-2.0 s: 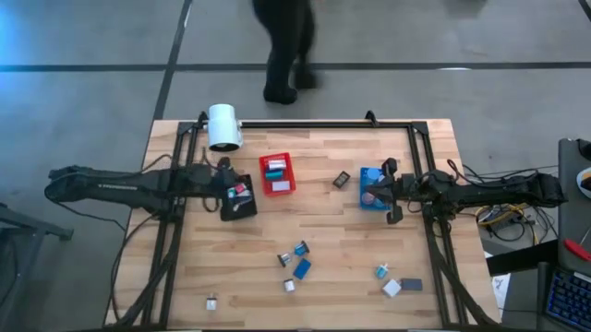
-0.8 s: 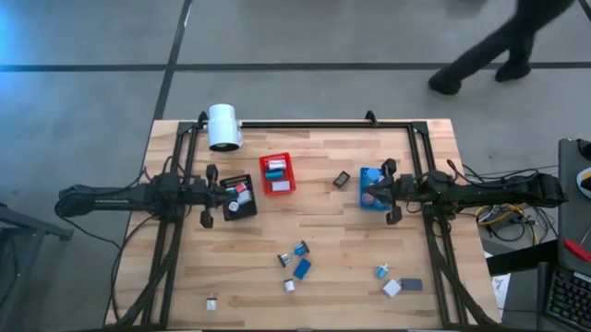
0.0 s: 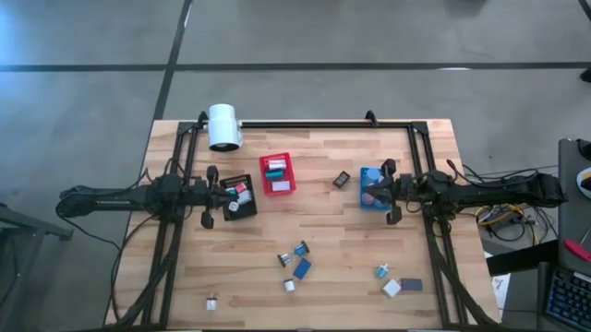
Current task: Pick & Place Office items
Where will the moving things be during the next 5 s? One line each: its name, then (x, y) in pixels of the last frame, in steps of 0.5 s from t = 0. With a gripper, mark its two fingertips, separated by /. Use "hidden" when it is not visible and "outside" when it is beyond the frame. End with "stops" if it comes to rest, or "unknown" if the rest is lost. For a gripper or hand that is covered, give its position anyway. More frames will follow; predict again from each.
robot's right gripper: (362, 189)/(362, 189) (361, 190)/(361, 190) (356, 186)/(356, 186) (352, 197)/(352, 197) (361, 215)/(361, 215) (359, 229)/(359, 229) (336, 244)/(336, 244) (328, 253)/(328, 253) (335, 261)/(334, 256) (357, 267)/(357, 254) (369, 278)/(374, 263)

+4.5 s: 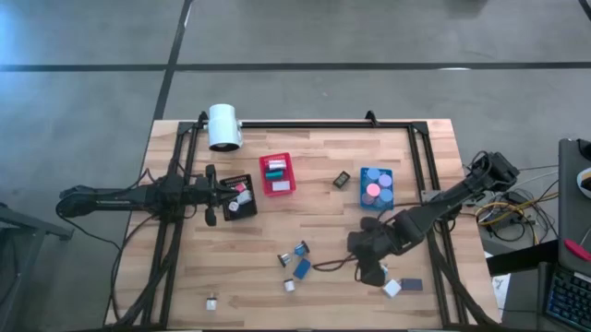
blue rectangular box: (302, 268) (302, 268) (302, 268) hidden hidden (302, 268) (302, 268) (301, 269) (304, 266) (323, 241) (346, 210)
hourglass with blue sand: (293, 254) (293, 254) (293, 254) (293, 254) (293, 254) (293, 254) (291, 251) (289, 249) (285, 245) stops
robot's right gripper: (357, 267)/(357, 254) (369, 278)/(374, 263) (346, 274)/(346, 258) (313, 284)/(305, 268) (308, 277)/(299, 265) (308, 272)/(298, 261) (308, 269)/(299, 259) (306, 273)/(297, 263) (311, 272)/(305, 265) (317, 259)/(311, 251) (343, 212)/(341, 202)

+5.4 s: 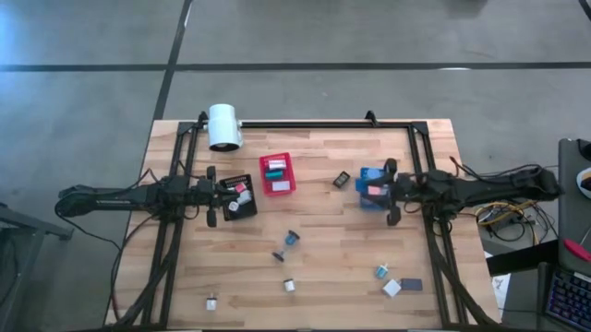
blue rectangular box: (364, 185) (371, 184) (372, 183) (361, 176) (336, 168) (301, 162) (279, 171) (278, 176) (280, 178) stops
robot's right gripper: (361, 194)/(361, 185) (367, 193)/(367, 184) (367, 192)/(367, 184) (365, 183)/(366, 174) (333, 173)/(334, 164) (303, 169)/(305, 161) (285, 174)/(286, 166) (286, 179)/(287, 171) (285, 182)/(286, 171) (284, 169)/(285, 159) (335, 159)/(334, 155)

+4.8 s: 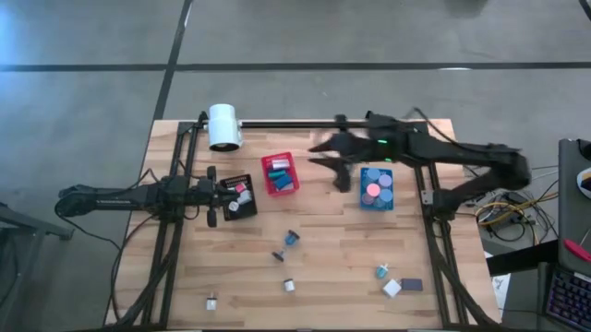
hourglass with blue sand: (286, 246) (286, 246) (286, 246) (284, 244) (286, 246) (285, 245) (286, 246) (284, 243) (282, 238) stops
robot's left gripper: (240, 195)/(240, 197) (240, 195)/(240, 197) (240, 195)/(240, 197) (240, 195)/(240, 196) (239, 188)/(239, 189) (253, 218)/(253, 219) (278, 240)/(279, 247) (277, 238)/(285, 259) (273, 232)/(280, 253) (273, 227)/(276, 249) (273, 231)/(276, 245)
robot's right gripper: (309, 159)/(309, 152) (359, 168)/(358, 167) (368, 180)/(368, 180) (366, 186)/(366, 185) stops

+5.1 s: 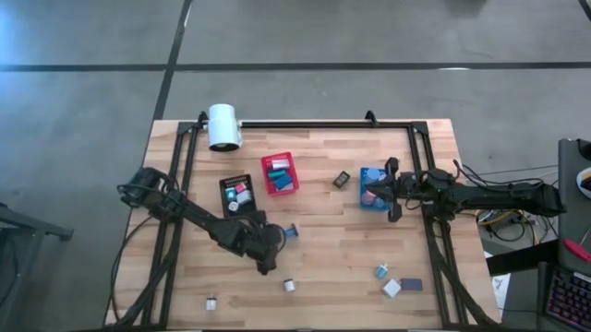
hourglass with blue sand: (282, 235) (284, 230) (233, 204) (229, 207) (237, 210) (249, 215) (266, 215) (282, 208) (285, 205) stops
robot's left gripper: (274, 232)/(277, 244) (279, 226)/(279, 240) (238, 203)/(236, 217) (228, 208)/(224, 221) (237, 213)/(234, 225) (243, 211)/(239, 226) (263, 217)/(258, 231) (277, 204)/(274, 217) stops
robot's right gripper: (364, 187)/(364, 187) (364, 186)/(364, 186) (364, 186)/(364, 185) (365, 185)/(365, 184) (356, 189)/(356, 189) (333, 199)/(331, 188) (315, 212)/(308, 189) (302, 217)/(293, 193) (296, 218)/(288, 194) (294, 213)/(289, 195) (294, 211)/(290, 198)

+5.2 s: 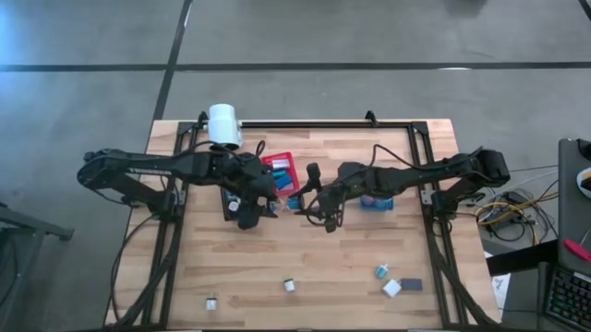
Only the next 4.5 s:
hourglass with blue sand: (286, 204) (292, 202) (325, 193) (365, 190) (376, 188) (373, 186) (373, 179) (371, 185) (363, 202) (360, 204)
robot's left gripper: (279, 204)/(276, 217) (274, 195)/(266, 220) (248, 197)/(244, 209) (235, 185)/(235, 186) stops
robot's right gripper: (294, 211)/(290, 198) (300, 209)/(297, 195) (333, 200)/(330, 185) (375, 198)/(372, 184) (386, 196)/(383, 183) (376, 202)/(374, 190) (381, 184)/(381, 172) (376, 188)/(380, 177) (365, 210)/(367, 198) (367, 211)/(369, 200)

